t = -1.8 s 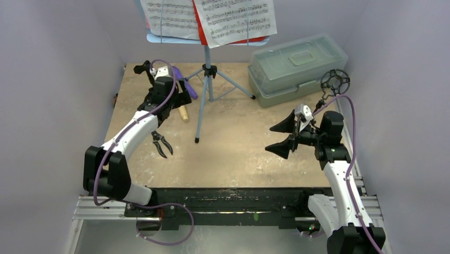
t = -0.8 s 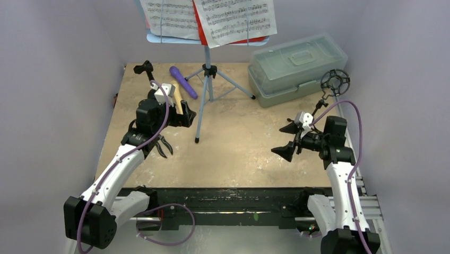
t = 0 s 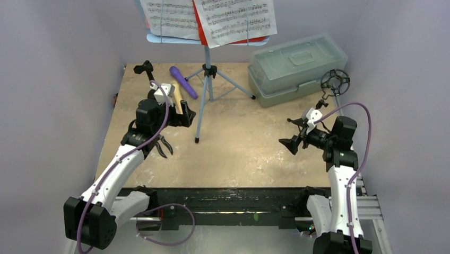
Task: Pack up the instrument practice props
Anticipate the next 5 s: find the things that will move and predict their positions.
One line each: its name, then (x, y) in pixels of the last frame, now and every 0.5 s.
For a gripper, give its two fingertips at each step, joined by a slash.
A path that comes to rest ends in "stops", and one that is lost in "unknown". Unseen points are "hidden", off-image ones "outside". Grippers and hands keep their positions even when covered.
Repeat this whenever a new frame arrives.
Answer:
black tripod microphone stand with shock mount: (320, 108) (320, 108) (320, 108) (320, 108) (320, 108) (320, 108) (320, 108) (320, 108) (317, 108) (309, 109) (292, 113)
robot's right gripper: (279, 139)/(292, 122) (285, 132)/(301, 118) (291, 125)/(310, 113) (299, 117)/(320, 110) (306, 111)/(328, 110) (309, 109)/(328, 110) (310, 107)/(326, 106) (310, 106)/(321, 105) (311, 106)/(315, 106) (304, 108)/(306, 107) (285, 118)/(286, 116)

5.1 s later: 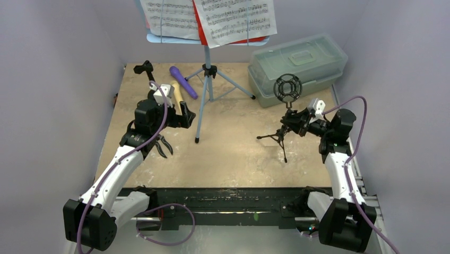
black tripod microphone stand with shock mount: (285, 115) (275, 117) stops
robot's left gripper: (176, 110)/(195, 114) (180, 111)/(198, 116) (182, 110)/(199, 116) (182, 110)/(199, 116) (182, 110)/(199, 116) (189, 110)/(204, 119) (214, 125)/(223, 143) (250, 135)/(257, 155) (269, 126)/(276, 143) (273, 127)/(278, 138) (274, 128)/(277, 135)
robot's right gripper: (281, 119)/(282, 117) (268, 124)/(269, 122) (268, 128)/(270, 117) (276, 133)/(283, 116) (277, 139)/(282, 123) (278, 139)/(283, 123) (288, 130)/(299, 116) (292, 124)/(310, 117) stops

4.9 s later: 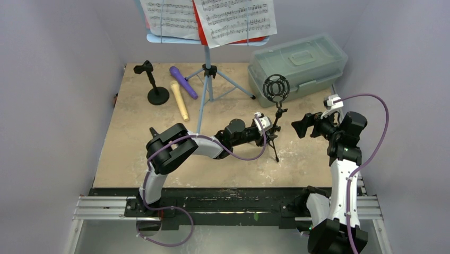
black tripod microphone stand with shock mount: (274, 115) (274, 115) (274, 115) (263, 111) (242, 101) (240, 109) (238, 109) (238, 110) stops
robot's left gripper: (274, 128)/(277, 135) (274, 127)/(278, 134) (276, 129)/(277, 132) (265, 123)/(267, 126) (248, 123)/(250, 126) (245, 126)/(247, 129) (245, 126)/(248, 129) (247, 127)/(249, 129) (248, 128)/(250, 131) stops
robot's right gripper: (293, 122)/(310, 117) (293, 122)/(310, 117) (293, 122)/(310, 117) (286, 128)/(301, 119) (270, 139)/(277, 123) (262, 135)/(265, 124) (254, 127)/(256, 122) (250, 127)/(252, 124) stops

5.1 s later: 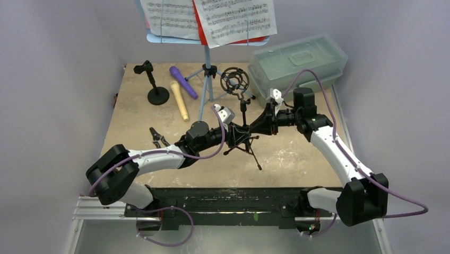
black tripod microphone stand with shock mount: (240, 113) (243, 117) (245, 121) (245, 121) (245, 121) (245, 121) (245, 121) (245, 123) (245, 127) stops
robot's right gripper: (250, 129)/(250, 126) (254, 133)/(253, 129) (259, 141)/(259, 120) (257, 142)/(260, 128) (255, 135)/(256, 129) (254, 133)/(255, 129) (253, 132)/(253, 130) (253, 132)/(253, 130) (256, 145)/(254, 129) (262, 150)/(264, 128) (263, 150)/(267, 128)

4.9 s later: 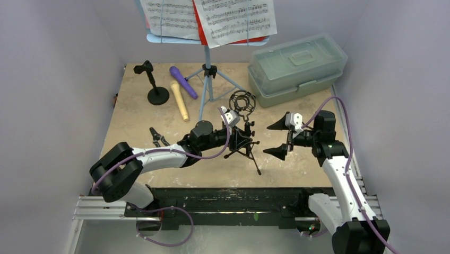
black tripod microphone stand with shock mount: (244, 128) (243, 126) (237, 124) (218, 122) (200, 120) (179, 114) (157, 102) (149, 102) (143, 103) stops
robot's left gripper: (250, 136)/(252, 138) (249, 135)/(250, 138) (242, 134)/(243, 138) (215, 122)/(218, 125) (196, 116)/(199, 118) (167, 108)/(171, 108) (149, 101)/(153, 101) (141, 101)/(145, 100) (135, 104)/(139, 103) (132, 102)/(142, 100) (130, 98)/(150, 94)
robot's right gripper: (263, 150)/(267, 128) (264, 149)/(268, 127) (266, 148)/(272, 127) (269, 151)/(275, 129) (270, 153)/(275, 131) (270, 154)/(275, 131) stops

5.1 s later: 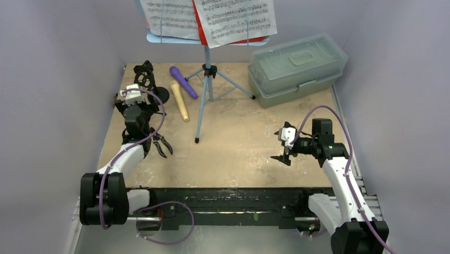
light blue music stand with sheet music: (208, 53) (208, 53) (208, 53) (208, 53) (208, 53) (208, 53) (208, 53) (204, 56) (204, 60) (205, 64) (205, 64)
purple toy microphone: (183, 82) (183, 82) (183, 82) (183, 82) (183, 82) (183, 82) (183, 82) (180, 84) (177, 87) (175, 91) (175, 91)
cream toy microphone: (179, 100) (179, 100) (179, 100) (179, 100) (179, 100) (179, 100) (179, 100) (178, 101) (178, 105) (178, 110) (178, 110)
robot's left gripper: (129, 101)/(150, 96) (132, 105)/(153, 101) (154, 105)/(173, 106) (182, 110)/(196, 113) (186, 105)/(204, 105) (193, 95)/(214, 97) (202, 94)/(208, 95) (204, 97)/(206, 98) (204, 106)/(206, 107) (206, 109)/(212, 109) (190, 109)/(210, 116)

